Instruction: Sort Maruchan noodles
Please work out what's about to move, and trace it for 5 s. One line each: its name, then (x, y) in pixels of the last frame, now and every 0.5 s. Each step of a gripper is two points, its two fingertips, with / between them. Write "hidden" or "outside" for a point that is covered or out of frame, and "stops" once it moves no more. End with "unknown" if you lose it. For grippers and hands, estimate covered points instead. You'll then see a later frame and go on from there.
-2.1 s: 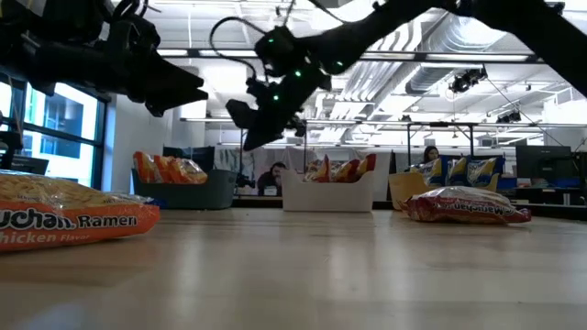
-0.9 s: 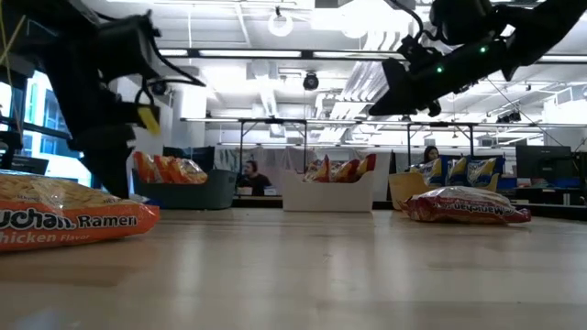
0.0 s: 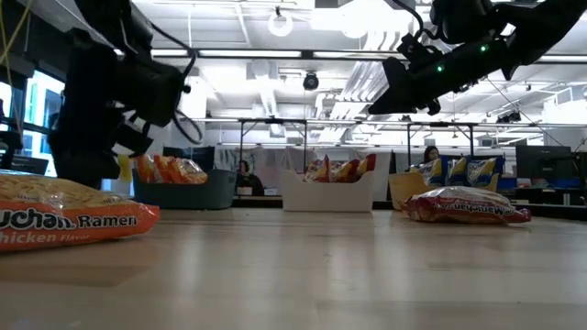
blue soy sauce ramen packet: (73, 204) (73, 204) (86, 204) (90, 204) (90, 204) (96, 201) (125, 190) (154, 180) (186, 165) (198, 155) (214, 140)
robot's left gripper: (67, 188)/(72, 207) (49, 198)/(48, 212) (68, 197)/(68, 197) (131, 156)/(132, 156) (60, 185)/(62, 195) (66, 200)/(69, 215) (77, 205)/(77, 205) (133, 156)/(133, 156) (170, 124)/(170, 124) (189, 110)/(189, 110) (202, 95)/(202, 95)
robot's right gripper: (368, 111)/(368, 111) (368, 111)/(368, 111) (368, 112)/(368, 112) (359, 107)/(359, 107) (359, 106)/(359, 106) (359, 106)/(359, 106) (359, 106)/(359, 106) (357, 113)/(357, 113) (313, 104)/(315, 113) (244, 116)/(238, 113) (232, 117)/(220, 121)

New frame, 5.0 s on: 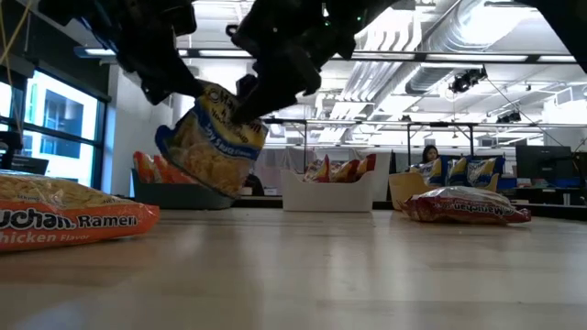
blue soy sauce ramen packet: (214, 140) (222, 140) (230, 140) (238, 139) (292, 122) (357, 115) (406, 138) (411, 162) (414, 169) (416, 176) (415, 178)
robot's left gripper: (202, 95)/(202, 95) (206, 92)/(206, 92) (213, 100)/(213, 94) (228, 72)/(228, 64) (223, 88)/(225, 83) (223, 89)/(225, 83) (222, 97)/(223, 91) stops
robot's right gripper: (232, 117)/(220, 121) (229, 122)/(222, 125) (229, 127)/(226, 128) (245, 127)/(244, 127) (283, 103)/(285, 105) (350, 101)/(354, 103) (406, 134)/(411, 134) (407, 159)/(413, 160) (406, 172)/(412, 172) (408, 177)/(414, 178) (398, 169)/(415, 170)

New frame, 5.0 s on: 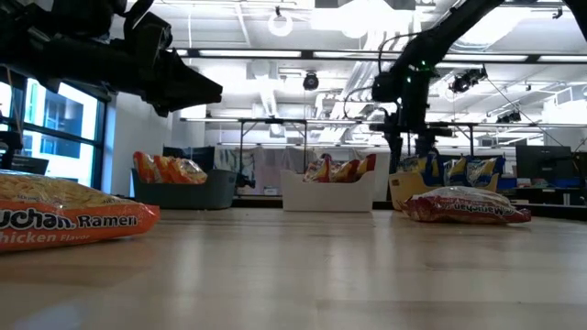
orange chicken ramen packet: (57, 213) (57, 213) (57, 213) (57, 213) (58, 213) (59, 213) (65, 215) (72, 175) (127, 126) (183, 115) (205, 153)
robot's left gripper: (222, 98)/(223, 91) (222, 98)/(223, 91) (223, 93)/(221, 84) (200, 65)/(194, 54) (26, 136)/(31, 103) outside outside (60, 144)/(60, 144) (149, 83)/(149, 83) (189, 95)/(189, 95) (211, 134)/(211, 134)
robot's right gripper: (398, 169)/(415, 170) (382, 116)/(390, 118) (355, 112)/(355, 113) (358, 103)/(358, 103) (356, 98)/(356, 98) (352, 78)/(352, 78) stops

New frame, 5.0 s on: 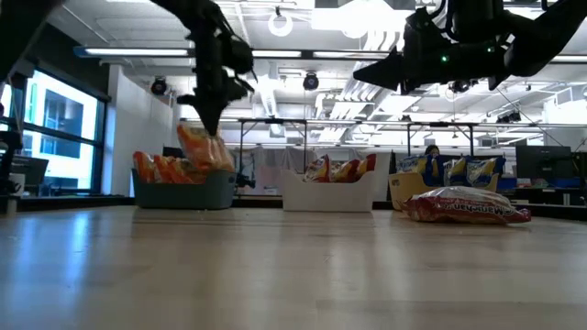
orange chicken ramen packet: (205, 153) (209, 165) (218, 167) (222, 164) (223, 165) (218, 172) (215, 177) stops
robot's left gripper: (211, 134)/(211, 134) (217, 151)/(217, 151) (231, 155)/(231, 155) (235, 156)/(235, 156) (244, 154)/(244, 154) (237, 166)/(237, 166) (228, 170)/(228, 170) (225, 156)/(231, 157) (232, 112)/(239, 109) (231, 123)/(234, 116) (234, 128)/(236, 120)
robot's right gripper: (353, 75)/(353, 75) (354, 82)/(354, 82) (354, 85)/(354, 85) (354, 90)/(354, 90) (355, 95)/(355, 95) (355, 95)/(355, 95) (355, 92)/(355, 92) (355, 92)/(355, 92) (353, 106)/(358, 109) (449, 177)/(445, 169) (470, 228)/(460, 201)

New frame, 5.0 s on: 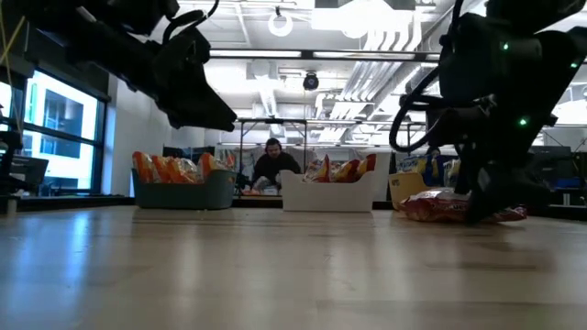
dark red roast beef ramen packet: (461, 206) (455, 205) (419, 192) (371, 147) (366, 140) (355, 123) (345, 106) (308, 58) (262, 2) hidden hidden
robot's left gripper: (234, 128)/(236, 120) (233, 125)/(235, 117) (231, 121)/(230, 111) (262, 125)/(258, 118) (329, 140)/(336, 135) (346, 147)/(349, 147) (353, 127)/(353, 127) (286, 15)/(286, 15) outside outside outside
robot's right gripper: (470, 228)/(460, 201) (458, 217)/(455, 208) (428, 186)/(428, 186) (373, 108)/(373, 108) (364, 94)/(364, 94) (371, 77)/(368, 82) (423, 75)/(416, 84) (418, 71)/(416, 80) outside outside outside

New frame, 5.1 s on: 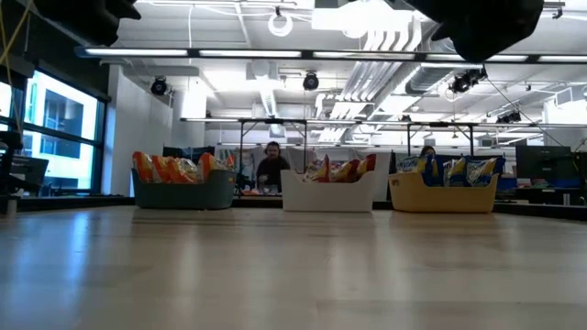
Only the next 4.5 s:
dark red roast beef ramen packet: hidden hidden hidden hidden hidden hidden hidden (293, 146) (303, 158) (305, 161)
robot's left gripper: outside outside outside outside outside (230, 10)/outside (230, 53)/(233, 49) (231, 56)/(233, 53) stops
robot's right gripper: outside outside outside outside outside outside (299, 55)/(300, 55) (292, 126)/(292, 126) (307, 141)/(307, 141) (307, 142)/(307, 142)

